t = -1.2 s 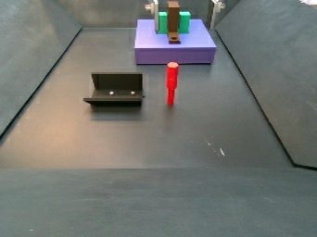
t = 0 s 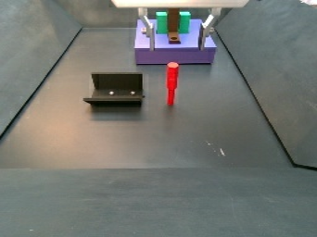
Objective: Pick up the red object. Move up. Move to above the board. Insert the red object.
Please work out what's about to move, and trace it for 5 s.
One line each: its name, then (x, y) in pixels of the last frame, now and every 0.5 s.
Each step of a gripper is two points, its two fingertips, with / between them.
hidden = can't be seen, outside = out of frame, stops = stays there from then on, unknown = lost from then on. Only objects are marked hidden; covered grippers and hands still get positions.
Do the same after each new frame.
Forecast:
red peg: (172, 83) (172, 83) (172, 83) (172, 83) (172, 83) (172, 83) (174, 83) (174, 83) (173, 83) (172, 64) (173, 20)
gripper: (153, 46)/(198, 47) (150, 60)/(193, 61) (152, 74)/(191, 76) (152, 78)/(190, 79) (152, 78)/(191, 79) (153, 78)/(191, 80) (164, 79)/(181, 80) (164, 79)/(181, 80) (162, 80)/(179, 80) (160, 64)/(179, 65) (162, 10)/(185, 12)

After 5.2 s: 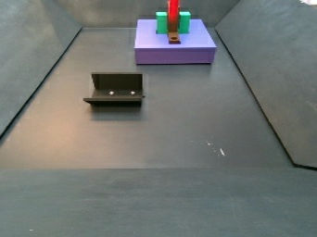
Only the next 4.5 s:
red peg: (174, 2) hidden hidden hidden hidden (176, 5) (174, 19) (176, 18) (177, 18) (178, 21)
gripper: outside outside outside outside outside outside (166, 15)/(179, 14) (168, 13)/(181, 12) (169, 12)/(182, 11) (170, 21)/(182, 20)

